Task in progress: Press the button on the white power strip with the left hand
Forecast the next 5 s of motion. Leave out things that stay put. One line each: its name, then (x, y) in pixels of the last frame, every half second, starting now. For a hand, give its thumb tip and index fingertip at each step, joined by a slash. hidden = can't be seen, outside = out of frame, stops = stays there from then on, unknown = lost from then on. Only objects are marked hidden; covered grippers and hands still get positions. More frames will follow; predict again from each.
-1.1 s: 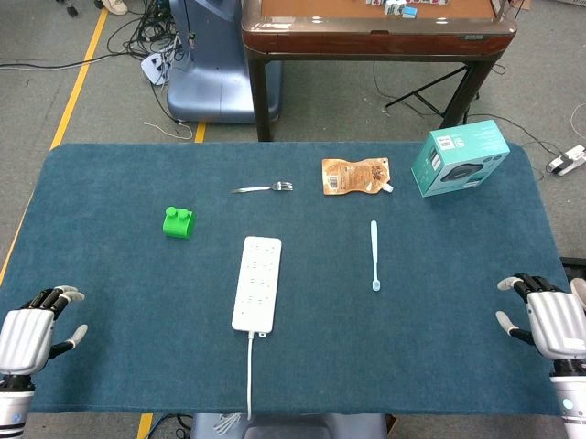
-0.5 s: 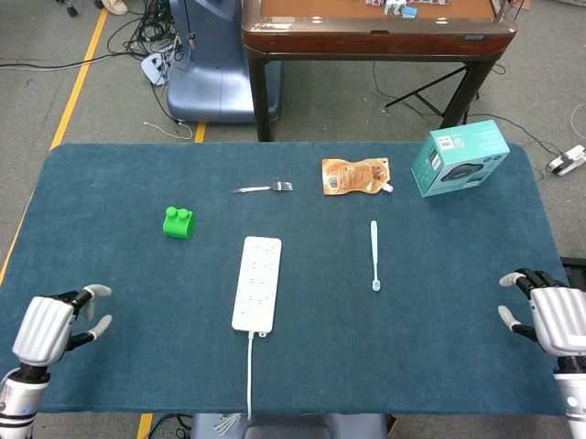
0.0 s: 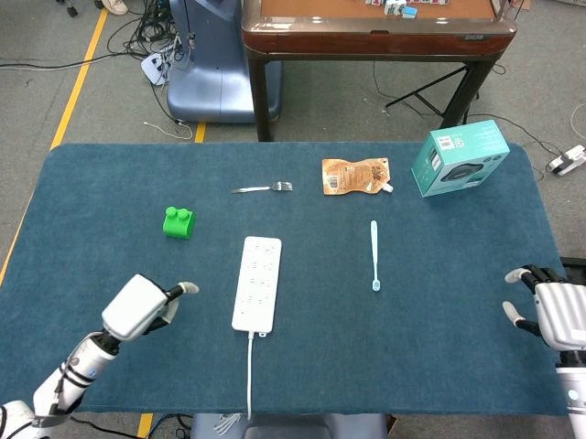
left robot hand: (176, 301)/(198, 290) (217, 310)/(241, 297) (227, 316)/(251, 304) (229, 322)/(253, 309) (232, 327)/(256, 313) (233, 327)/(256, 313) (233, 328)/(256, 314) (229, 324)/(252, 309) (192, 301)/(215, 285) (95, 277)/(112, 257) (58, 295)/(74, 282)
right robot hand: (504, 303)/(506, 279) (509, 303)/(511, 279) (505, 300)/(507, 276) (503, 300)/(504, 277) (501, 301)/(502, 278) (501, 302)/(502, 279) (500, 303)/(501, 280) (499, 303)/(500, 280) (496, 301)/(497, 278) (493, 298)/(494, 275) (489, 299)/(490, 275)

